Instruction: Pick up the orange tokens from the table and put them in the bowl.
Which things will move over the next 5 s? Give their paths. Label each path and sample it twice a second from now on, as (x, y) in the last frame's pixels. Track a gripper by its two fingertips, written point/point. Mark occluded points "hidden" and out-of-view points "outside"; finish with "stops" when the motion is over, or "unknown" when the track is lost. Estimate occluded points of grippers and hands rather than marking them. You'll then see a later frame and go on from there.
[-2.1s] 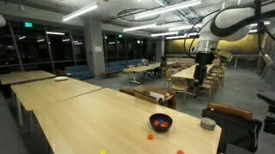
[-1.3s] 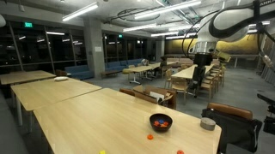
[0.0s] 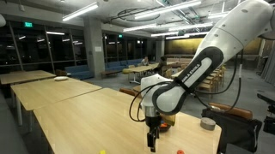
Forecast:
gripper: (157, 138)/(154, 151) outside outside outside outside outside outside outside outside stops

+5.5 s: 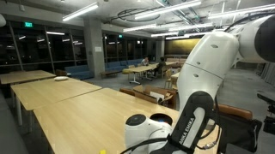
orange token: hidden hidden hidden hidden (142, 144) (152, 117) (155, 119) (157, 123) (157, 123) hidden hidden
gripper: outside outside outside outside (142, 139)/(137, 142) (152, 114)/(148, 116) (157, 110)/(153, 111) (159, 114)/(152, 115) (159, 118)/(149, 120) (160, 137)/(146, 141) (170, 150)/(154, 151)

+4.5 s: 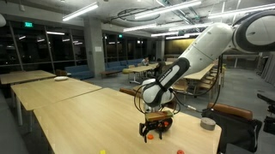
gripper: (160, 139)/(147, 142) (170, 150)/(154, 151) outside outside outside outside/(172, 152) outside/(173, 150) outside/(173, 152) outside stops

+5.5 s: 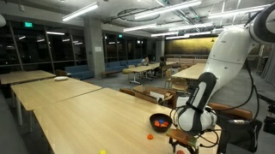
orange token: (180, 152) (181, 152) (179, 145) (173, 127) (166, 116) (160, 119) (158, 124) (158, 124) (158, 124) (158, 124) hidden
gripper: outside/(175, 152) outside/(178, 152) (185, 151)/(178, 148) (180, 128)/(174, 126) (169, 116)/(163, 114) (163, 117)/(157, 115) (160, 119)/(150, 116) (153, 123)/(140, 121) (156, 129)/(142, 128) (158, 136)/(145, 134) (159, 139)/(146, 137)

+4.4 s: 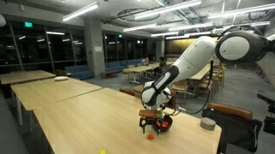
orange token: (150, 137) (150, 137) (150, 137) (150, 137) (150, 137) (150, 137) (150, 137) (149, 137) (149, 137) (149, 136) (150, 131)
gripper: (158, 135)/(145, 133) (158, 138)/(145, 137) (159, 139)/(147, 137) (157, 138)/(144, 136) (155, 140)/(143, 137) (155, 140)/(143, 136) (156, 139)/(144, 135) (155, 139)/(143, 134) (154, 139)/(144, 135) (152, 137)/(147, 135) (153, 134)/(147, 132)

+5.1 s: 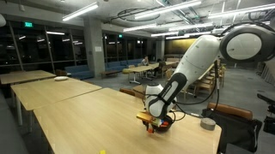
orange token: (150, 130) (154, 123) (156, 121) (157, 122) stops
gripper: (153, 132)/(148, 130) (156, 124)/(151, 122) (159, 122)/(154, 120) (165, 123)/(160, 121) (168, 120)/(158, 117) (165, 110)/(152, 109) (177, 100)/(162, 101) (193, 98)/(182, 103) (197, 103)/(189, 112) (195, 109)/(184, 114) (194, 109)/(183, 111)

